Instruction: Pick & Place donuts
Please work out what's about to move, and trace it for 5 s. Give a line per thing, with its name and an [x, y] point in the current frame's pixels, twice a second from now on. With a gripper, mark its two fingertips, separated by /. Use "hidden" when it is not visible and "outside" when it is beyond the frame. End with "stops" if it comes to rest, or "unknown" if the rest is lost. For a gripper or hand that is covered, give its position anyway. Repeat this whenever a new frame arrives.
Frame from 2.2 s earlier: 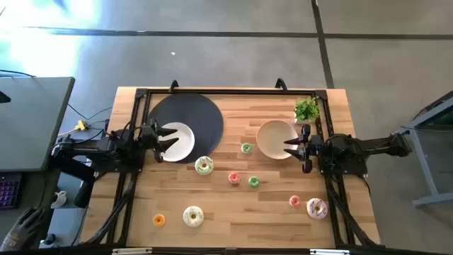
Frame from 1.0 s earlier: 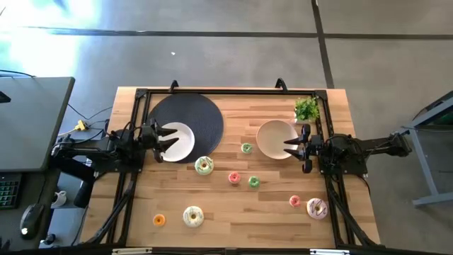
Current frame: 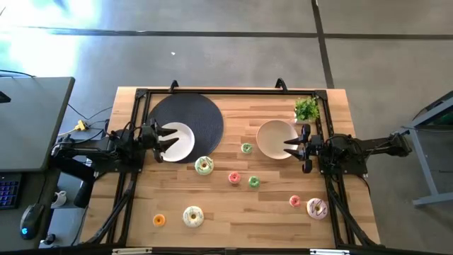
large green striped donut: [204, 165] [204, 165] [204, 165] [204, 165] [204, 165] [204, 165] [204, 165] [204, 165] [204, 165] [197, 153] [184, 144]
robot's left gripper: [178, 132]/[179, 139] [178, 132]/[179, 139] [177, 131]/[179, 138] [177, 132]/[177, 140] [173, 124]/[175, 131] [171, 119]/[174, 125] [196, 144]/[197, 152] [204, 165]/[204, 172] [204, 167]/[204, 174] [200, 162]/[200, 163] [177, 144]/[177, 145]
robot's right gripper: [284, 149]/[284, 143] [284, 149]/[284, 143] [284, 149]/[284, 143] [285, 146]/[285, 139] [287, 143]/[288, 136] [287, 140]/[288, 133] [291, 132]/[293, 125] [290, 133]/[292, 126] [289, 134]/[290, 128] [289, 134]/[290, 128] [286, 137]/[287, 131]

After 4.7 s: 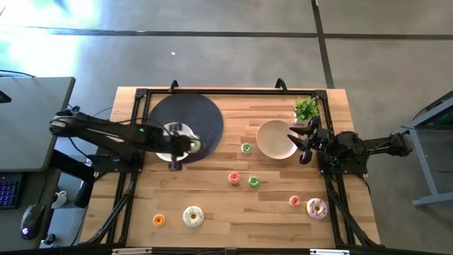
large green striped donut: [193, 145] [179, 143] [181, 146] stops
large white sprinkled donut: [193, 216] [193, 216] [193, 216] [193, 216] [193, 216] [193, 216] [193, 216] [193, 216] [193, 216] [195, 209] [196, 168]
robot's left gripper: [188, 146]/[188, 147] [178, 146]/[178, 147] [179, 151]/[179, 152] [181, 148]/[181, 150] [183, 145]/[183, 146] [181, 146]/[183, 150] [192, 152]/[193, 159] [199, 192]/[196, 199] [198, 208]/[195, 216] [198, 210]/[197, 213] [196, 156]/[196, 156]
robot's right gripper: [288, 135]/[289, 129] [286, 137]/[287, 131] [286, 137]/[287, 131] [286, 137]/[287, 131] [286, 137]/[287, 131] [286, 137]/[287, 131] [285, 138]/[287, 132] [285, 138]/[286, 133] [286, 139]/[287, 133] [288, 138]/[289, 131] [298, 131]/[299, 124]

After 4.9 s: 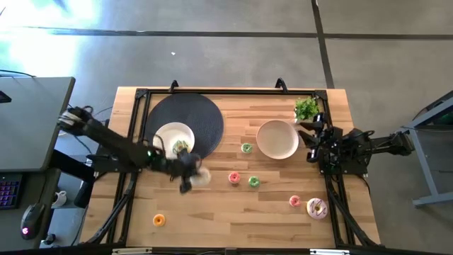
large white sprinkled donut: [200, 176] [183, 132] [180, 135] stops
robot's left gripper: [201, 171]/[201, 171] [181, 129]/[181, 129] [177, 130]/[177, 131] [176, 130]/[181, 134] [179, 129]/[184, 133] [193, 121]/[197, 125] [200, 117]/[203, 122] stops
robot's right gripper: [299, 130]/[300, 124] [298, 131]/[299, 124] [297, 131]/[298, 124] [297, 131]/[298, 125] [297, 131]/[298, 125] [291, 128]/[293, 122] [270, 152]/[270, 146] [286, 170]/[286, 162] [314, 197]/[314, 189] [317, 207]/[316, 199] [315, 207]/[314, 201]

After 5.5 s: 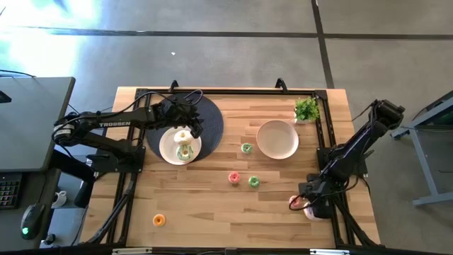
large lilac striped donut: [314, 210] [283, 164] [247, 125] [212, 130] [184, 135] [184, 135] [183, 136] [181, 138] [174, 142] [170, 146] [172, 147]
robot's left gripper: [200, 114]/[204, 119] [204, 109]/[208, 115] [189, 96]/[194, 101] [174, 90]/[180, 96] [162, 116]/[167, 121] [176, 129]/[180, 133] [176, 131]/[180, 135] [177, 135]/[177, 135] [167, 142]/[167, 142] [170, 150]/[170, 150] [168, 147]/[168, 148]
robot's right gripper: [311, 207]/[311, 206] [278, 184]/[278, 184] [251, 123]/[251, 123] [201, 128]/[201, 128] [186, 131]/[186, 131] [187, 131]/[187, 130] [183, 132]/[184, 131] [184, 136]/[185, 132] [197, 135]/[198, 129] [213, 138]/[214, 132] [213, 139]/[214, 133]

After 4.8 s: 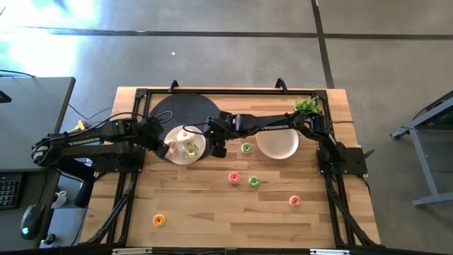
large green striped donut: [190, 151] [192, 150] [194, 149] [196, 149] [200, 147] stops
large white sprinkled donut: [185, 137] [187, 135] [189, 135] [191, 134] [195, 132] stops
large lilac striped donut: [171, 148] [175, 147] [180, 146] [184, 144] stops
white bowl: [185, 145] [186, 144] [187, 144] [189, 143] [193, 142] stops
robot's left gripper: [165, 148]/[165, 148] [173, 146]/[174, 147] [177, 143]/[178, 144] [179, 143]/[181, 144] [178, 144]/[181, 147] [175, 139]/[179, 143] [192, 127]/[194, 133] [190, 129]/[191, 135] [193, 131]/[195, 136] [197, 130]/[198, 135] [197, 129]/[198, 135]
robot's right gripper: [213, 139]/[214, 133] [213, 139]/[214, 133] [213, 139]/[214, 133] [213, 139]/[214, 133] [211, 140]/[212, 133] [202, 149]/[201, 141] [235, 139]/[234, 131] [246, 150]/[247, 143] [247, 151]/[248, 144] [248, 151]/[248, 147] [246, 146]/[246, 145]

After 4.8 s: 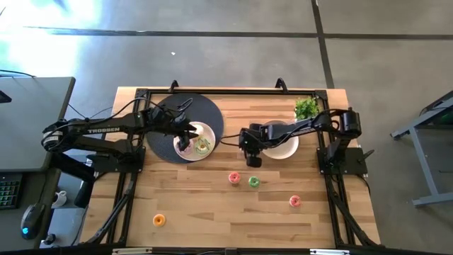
small green donut: [253, 182] [253, 182] [253, 182] [253, 182] [253, 182] [253, 180] [252, 177] [255, 166] [271, 132] stops
robot's right gripper: [247, 149]/[247, 148] [265, 131]/[265, 130] [277, 129]/[277, 128] [279, 133]/[280, 130] [257, 146]/[258, 141] [253, 179]/[252, 172] [254, 181]/[254, 175] [253, 169]/[253, 168] [274, 132]/[274, 132] [273, 130]/[274, 127] [267, 153]/[267, 148]

